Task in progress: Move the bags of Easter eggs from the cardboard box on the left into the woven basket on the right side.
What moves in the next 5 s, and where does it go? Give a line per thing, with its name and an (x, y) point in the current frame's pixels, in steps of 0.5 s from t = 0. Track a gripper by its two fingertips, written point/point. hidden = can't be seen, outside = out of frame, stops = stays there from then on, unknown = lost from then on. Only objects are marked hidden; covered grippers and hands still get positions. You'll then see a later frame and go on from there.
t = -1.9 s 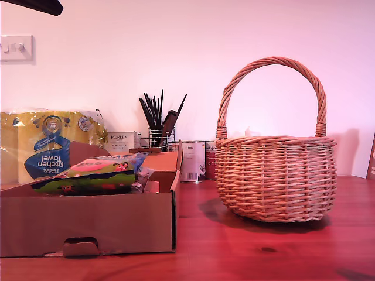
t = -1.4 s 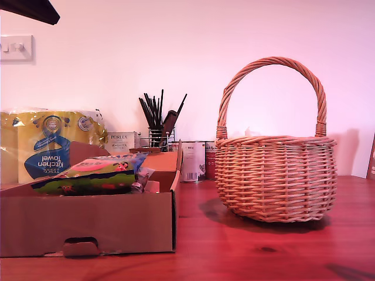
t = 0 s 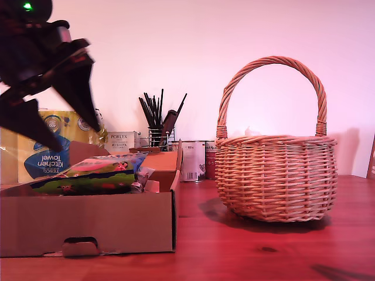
blue and green Terry's mini eggs bag: (94, 175) (94, 175) (99, 173) (109, 170) (119, 166) (131, 152) (140, 121) (152, 96) (210, 56) (258, 37) (287, 86)
pink-edged dark candy bag: (114, 183) (114, 183) (121, 182) (132, 181) (141, 177) (145, 168) (149, 145) (160, 122) (218, 85) (255, 63) (278, 110)
left gripper: (60, 150)/(98, 131) (62, 168)/(103, 152) (73, 175)/(115, 160) (89, 171)/(124, 160) (107, 161)/(123, 159) (124, 142)/(131, 144) (134, 111)/(140, 112) (145, 85)/(152, 85) (199, 45)/(206, 45) (243, 27)/(250, 25) (276, 77)/(281, 75)

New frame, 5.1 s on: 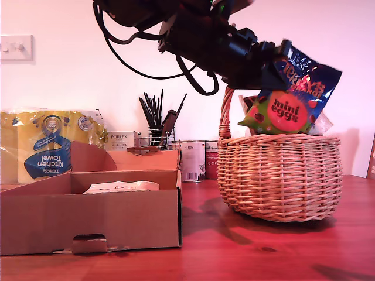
blue and green Terry's mini eggs bag: (294, 98) (275, 118) (286, 125) (287, 125) (285, 129) (282, 138) (278, 139) stops
left gripper: (283, 90)/(288, 87) (267, 107)/(272, 104) (270, 107)/(273, 105) (269, 110)/(274, 108) (271, 114)/(275, 112) (273, 120)/(277, 118) (252, 86)/(265, 82) (219, 75)/(226, 71) (143, 73)/(147, 70) (90, 112)/(107, 106) (78, 152)/(112, 140)

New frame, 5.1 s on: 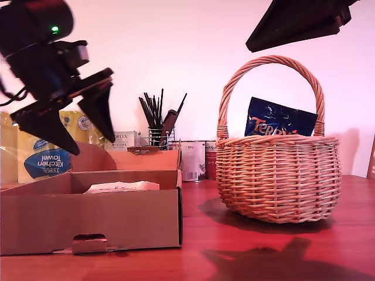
white chocolate egg bag: (120, 194) (120, 194) (119, 194) (121, 194) (123, 187) (127, 178) (130, 169) (132, 162) (134, 154) (134, 151) (133, 151)
left gripper: (78, 154)/(114, 142) (78, 184)/(121, 175) (77, 200)/(121, 191) (86, 206)/(130, 197) (97, 192)/(132, 188) (110, 176)/(134, 175) (123, 159)/(135, 163) (127, 148)/(137, 151) (130, 138)/(139, 140) (132, 134)/(140, 135) (132, 131)/(141, 133)
right gripper: (251, 52)/(246, 44) (250, 49)/(245, 42) (250, 49)/(245, 41) (249, 48)/(244, 40) (248, 47)/(244, 40) (248, 47)/(244, 40) (248, 47)/(244, 40) (250, 48)/(245, 41) (251, 49)/(246, 42) (254, 48)/(249, 41) (257, 46)/(252, 38)

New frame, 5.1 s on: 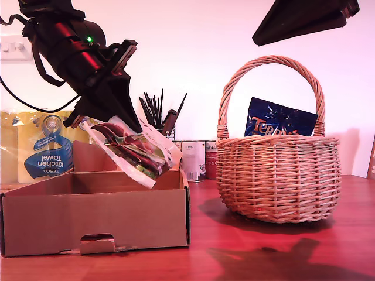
blue and green Terry's mini eggs bag: (276, 139) (276, 139) (276, 139) (276, 139) (276, 139) (276, 139) (276, 139) (276, 143) (277, 149) (276, 158) (276, 158)
white chocolate egg bag: (133, 150) (133, 152) (136, 150) (144, 137) (157, 110) (205, 84) (252, 59) (277, 120) (279, 136) (278, 153) (278, 154)
left gripper: (132, 131)/(141, 132) (133, 131)/(141, 132) (135, 128)/(143, 129) (141, 114)/(149, 115) (149, 87)/(156, 88) (198, 57)/(206, 58) (248, 27)/(255, 27) (274, 97)/(281, 94) (279, 103)/(286, 100) (272, 88)/(279, 85) (236, 18)/(241, 15)
right gripper: (257, 46)/(253, 38) (264, 38)/(259, 31) (267, 38)/(262, 30) (268, 40)/(263, 33) (268, 40)/(263, 33) (300, 36)/(294, 28) (332, 31)/(326, 24) (331, 41)/(325, 34) (333, 43)/(326, 36) (332, 42)/(325, 35) (326, 37)/(321, 31)

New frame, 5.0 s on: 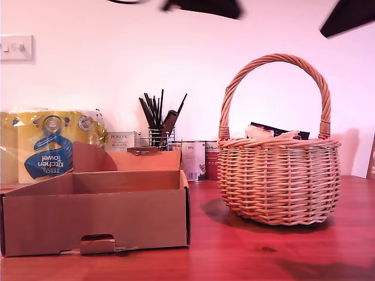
left gripper: (236, 18)/(241, 15) (124, 72)/(129, 68) (97, 115)/(101, 109) (95, 156)/(96, 140) (92, 161)/(100, 158) (76, 173)/(109, 169) (73, 186)/(119, 175) (74, 199)/(127, 187) (75, 211)/(135, 202) (83, 217)/(135, 209) (98, 215)/(131, 210)
right gripper: (326, 37)/(321, 31) (323, 35)/(317, 28) (322, 35)/(316, 27) (321, 35)/(315, 27) (320, 34)/(314, 26) (319, 33)/(313, 25) (318, 31)/(311, 23) (315, 28)/(309, 20) (312, 25)/(306, 17) stops

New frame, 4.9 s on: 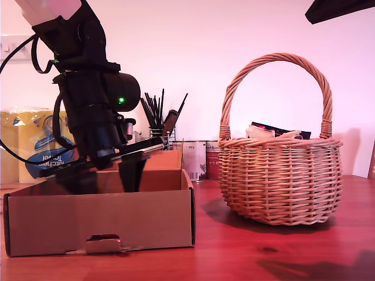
red Maltesers bag: hidden (140, 202) (143, 184) (159, 137) (184, 89) (276, 52) (278, 69) (282, 88) (287, 112) (286, 129) (282, 144)
cardboard box: (103, 202) (111, 201) stops
left gripper: (95, 217)/(131, 211) (118, 199)/(134, 199) (125, 177)/(141, 178) (139, 127)/(155, 128) (160, 78)/(178, 79) (249, 49)/(270, 46) (252, 71)/(273, 71) (257, 95)/(276, 95) (263, 124)/(280, 126) (261, 140)/(284, 140) (255, 149)/(286, 147)
right gripper: (311, 23)/(305, 15) (311, 23)/(305, 15) (312, 24)/(306, 16) (315, 27)/(309, 19) (317, 30)/(311, 22) outside outside outside outside outside outside

